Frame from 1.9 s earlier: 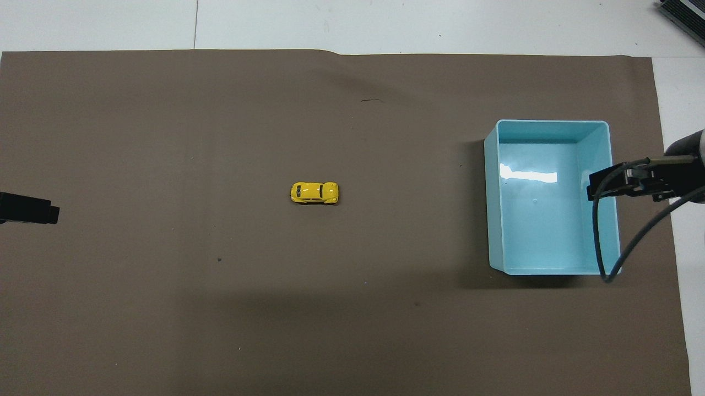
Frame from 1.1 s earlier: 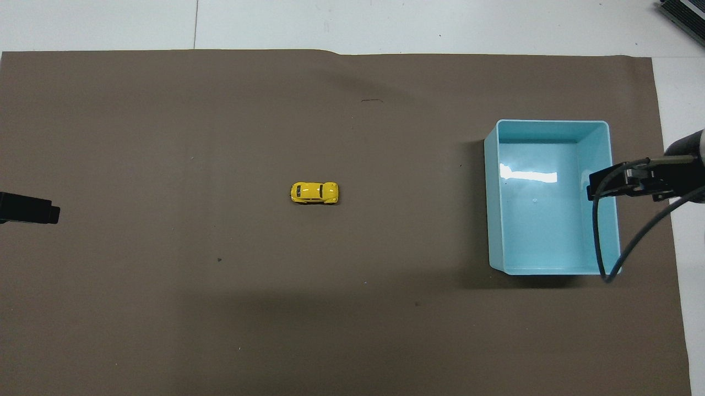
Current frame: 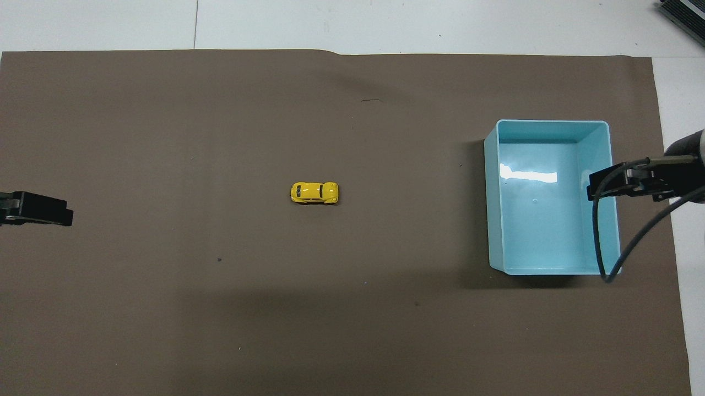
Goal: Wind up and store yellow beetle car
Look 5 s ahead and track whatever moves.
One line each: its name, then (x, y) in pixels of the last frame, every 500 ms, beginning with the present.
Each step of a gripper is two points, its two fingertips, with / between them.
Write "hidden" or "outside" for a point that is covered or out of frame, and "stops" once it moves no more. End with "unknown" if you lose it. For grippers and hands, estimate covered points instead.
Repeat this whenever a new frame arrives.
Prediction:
robot's left gripper: (63, 216)/outside (73, 210)/(6, 230) (99, 199)/(49, 242) (146, 191)/(115, 241) (180, 174)/(170, 226) (228, 165)/(236, 210) (270, 173)/(281, 214) (285, 170)/(297, 208) (302, 166)/(314, 202) (305, 167)/(314, 203) (307, 178)/(311, 198)

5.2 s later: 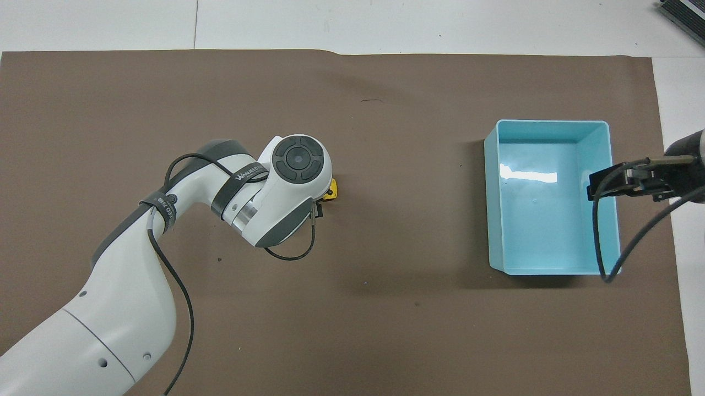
yellow beetle toy car: (314, 190) (308, 190) (281, 188) (254, 186) (248, 185) (292, 184) (407, 181) (459, 181) stops
robot's left gripper: (307, 179)/(310, 197) (299, 179)/(302, 197) (269, 177)/(272, 195) (242, 174)/(245, 192) (238, 166)/(242, 198) (236, 153)/(241, 191) (238, 142)/(241, 183) (232, 126)/(228, 169) (212, 117)/(189, 159) (193, 127)/(153, 158) (156, 141)/(104, 160)

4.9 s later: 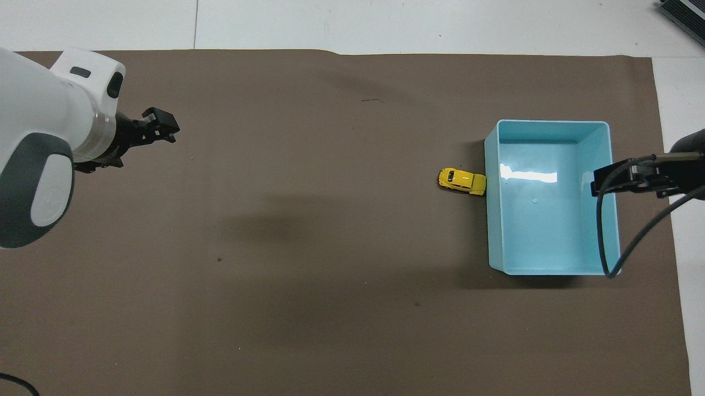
robot's left gripper: (164, 137)/(115, 159) (127, 156)/(70, 166) (84, 173)/(21, 179) (68, 185)/outside (62, 188)/outside (67, 185)/outside (67, 185)/outside (67, 185)/outside (68, 187)/outside (63, 190)/outside (63, 190)/outside
robot's right gripper: (657, 191)/(596, 189) (645, 191)/(584, 184) (592, 193)/(539, 166) (555, 201)/(515, 159) (510, 194)/(487, 147) (489, 180)/(479, 133) (478, 175)/(477, 131) (472, 184)/(471, 144) (465, 195)/(466, 157) (463, 198)/(464, 162) (459, 190)/(459, 172)

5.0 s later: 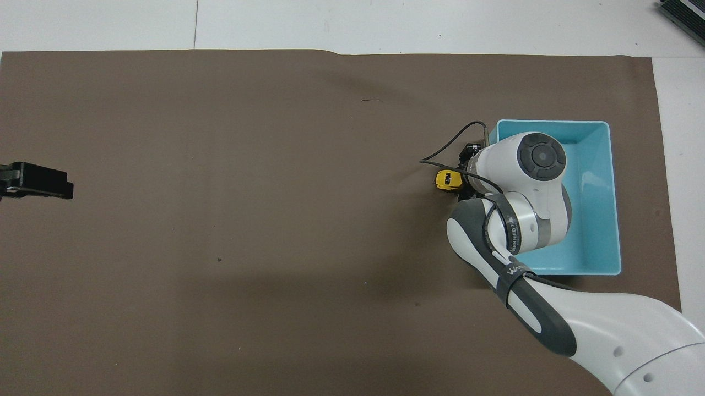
yellow beetle toy car: (459, 181) (455, 179) (459, 171) (460, 170) (466, 174) (480, 187) (511, 187) (523, 186) (559, 189) (571, 193) (557, 196)
robot's right gripper: (459, 190)/(459, 172) (456, 185)/(456, 166) (459, 181)/(458, 160) (465, 183)/(462, 161) (478, 193)/(468, 171) (489, 194)/(471, 177) (524, 193)/(501, 183) (570, 188)/(546, 183) (590, 196)/(566, 193) (575, 196)/(553, 194) (562, 198)/(541, 197)

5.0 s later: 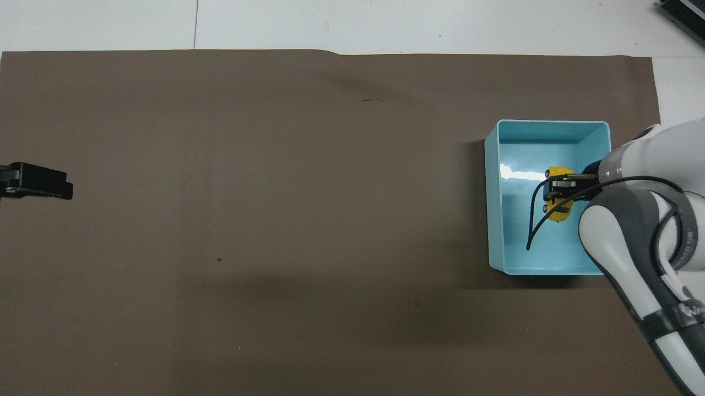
yellow beetle toy car: (559, 195) (545, 205) (542, 211) (538, 213) stops
robot's right gripper: (562, 198)/(542, 196) (554, 208)/(534, 208) (553, 213)/(534, 213) (551, 215)/(531, 215) (566, 206)/(527, 207) (590, 187)/(546, 188) (623, 178)/(573, 178) (658, 192)/(601, 192) (685, 205)/(623, 205) stops

